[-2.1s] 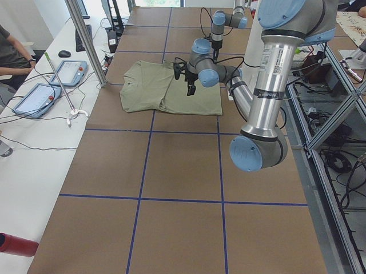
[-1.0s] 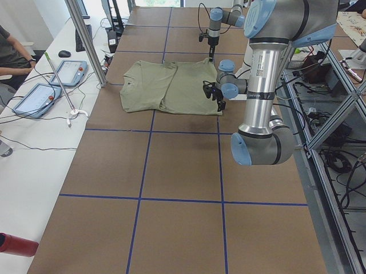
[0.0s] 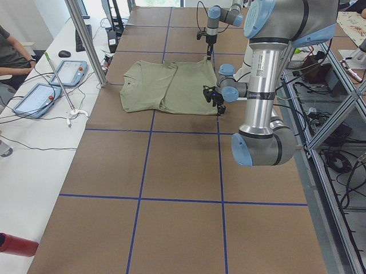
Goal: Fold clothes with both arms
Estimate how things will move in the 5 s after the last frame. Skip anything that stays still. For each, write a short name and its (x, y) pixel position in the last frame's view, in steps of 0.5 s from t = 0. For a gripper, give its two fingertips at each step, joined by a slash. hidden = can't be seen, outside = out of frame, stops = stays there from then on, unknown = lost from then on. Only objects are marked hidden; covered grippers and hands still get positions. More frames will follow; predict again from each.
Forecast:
olive green shirt: (170, 87) (170, 87) (169, 87) (169, 87) (169, 87) (172, 85) (177, 82) (190, 79) (193, 80) (187, 83) (181, 84)
robot's left gripper: (218, 116)/(214, 107) (219, 116)/(215, 108) (219, 115)/(216, 110) (218, 114)/(217, 111) (219, 112)/(219, 112) (221, 109)/(221, 109) (227, 100)/(227, 100) (242, 89)/(242, 88) (247, 83)/(247, 83) (224, 83)/(224, 83) (194, 86)/(194, 85)
robot's right gripper: (209, 60)/(209, 60) (209, 60)/(209, 60) (209, 60)/(209, 59) (208, 59)/(208, 59) (208, 59)/(208, 59) (208, 56)/(209, 56) (216, 50)/(216, 49) (228, 42)/(228, 42) (229, 39)/(229, 39) (208, 42)/(208, 42) (187, 43)/(187, 42)

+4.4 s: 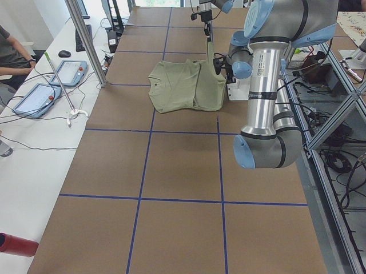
olive green shirt: (188, 83) (182, 84) (178, 84) (177, 84) stops
robot's left gripper: (228, 83)/(228, 83) (196, 85)/(196, 85) (182, 87)/(181, 86) (169, 93)/(169, 93) (164, 99)/(164, 99) (162, 100)/(162, 99) (159, 99)/(159, 98) (156, 101)/(154, 96) (157, 100)/(154, 89) (158, 96)/(155, 84) (158, 96)/(155, 84)
robot's right gripper: (210, 42)/(210, 42) (189, 43)/(189, 43) (174, 42)/(174, 42) (165, 44)/(166, 44) (161, 47)/(161, 47) (159, 51)/(159, 50) (159, 54)/(160, 54) (158, 54)/(160, 52) (166, 54)/(170, 51) (185, 59)/(188, 54) (189, 61)/(192, 56)

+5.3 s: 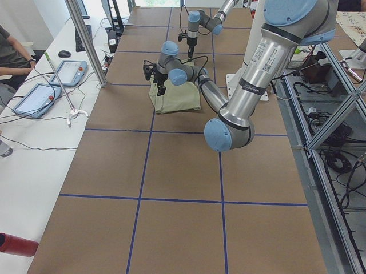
olive green shirt: (175, 86) (178, 82) (181, 79) (187, 75) (197, 70) (200, 68) stops
robot's left gripper: (158, 96)/(155, 84) (158, 95)/(155, 83) (158, 95)/(155, 83) (159, 93)/(156, 81) (159, 93)/(156, 81) (161, 92)/(159, 80) (183, 91)/(180, 80) (207, 92)/(203, 81) (208, 94)/(204, 84) (206, 95)/(202, 86) (203, 96)/(200, 88)
robot's right gripper: (190, 62)/(191, 58) (191, 60)/(191, 60) (196, 55)/(196, 55) (213, 51)/(213, 51) (231, 50)/(231, 49) (230, 51)/(230, 47) (209, 45)/(212, 42) (197, 42)/(200, 40) (194, 41)/(198, 39) stops

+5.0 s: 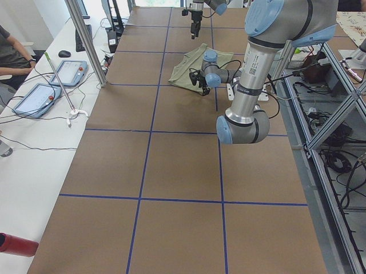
olive green shirt: (200, 68) (200, 68) (199, 69) (196, 71) (192, 74) (184, 79) (176, 83) (170, 85) (165, 86) stops
robot's left gripper: (203, 96)/(200, 88) (203, 95)/(201, 91) (202, 92)/(202, 92) (195, 93)/(195, 93) (176, 96)/(176, 95) (158, 97)/(158, 96) (141, 96)/(141, 95) (129, 90)/(129, 90) (125, 90)/(125, 89) (123, 91)/(123, 80) (133, 97)/(133, 85)

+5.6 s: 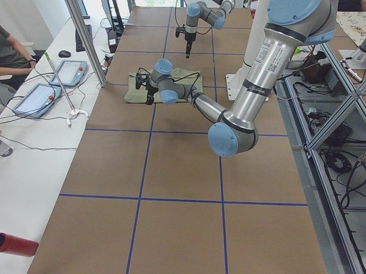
robot's left gripper: (147, 104)/(147, 91) (153, 106)/(155, 92) (154, 106)/(155, 93) (154, 106)/(156, 93) (154, 107)/(156, 93) (155, 106)/(157, 93) (156, 105)/(157, 91) (158, 103)/(159, 90) stops
robot's right gripper: (188, 59)/(189, 52) (190, 71)/(190, 64) (194, 78)/(192, 69) (195, 78)/(193, 69) (196, 78)/(194, 69) (197, 78)/(195, 69) (197, 76)/(195, 66) (197, 71)/(194, 61) (196, 64)/(193, 55) (188, 66)/(185, 57) (184, 74)/(181, 65)

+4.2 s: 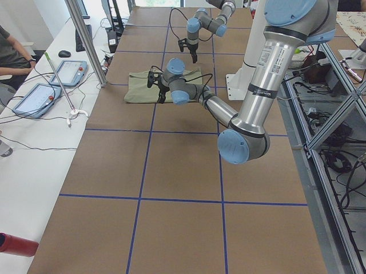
robot's right gripper: (194, 63)/(191, 55) (185, 69)/(182, 60) (184, 75)/(181, 66) (186, 76)/(183, 67) (186, 76)/(184, 66) (187, 76)/(184, 67) (188, 75)/(185, 66) (185, 73)/(183, 64) (184, 69)/(182, 60) (180, 61)/(178, 53) (172, 63)/(170, 55)

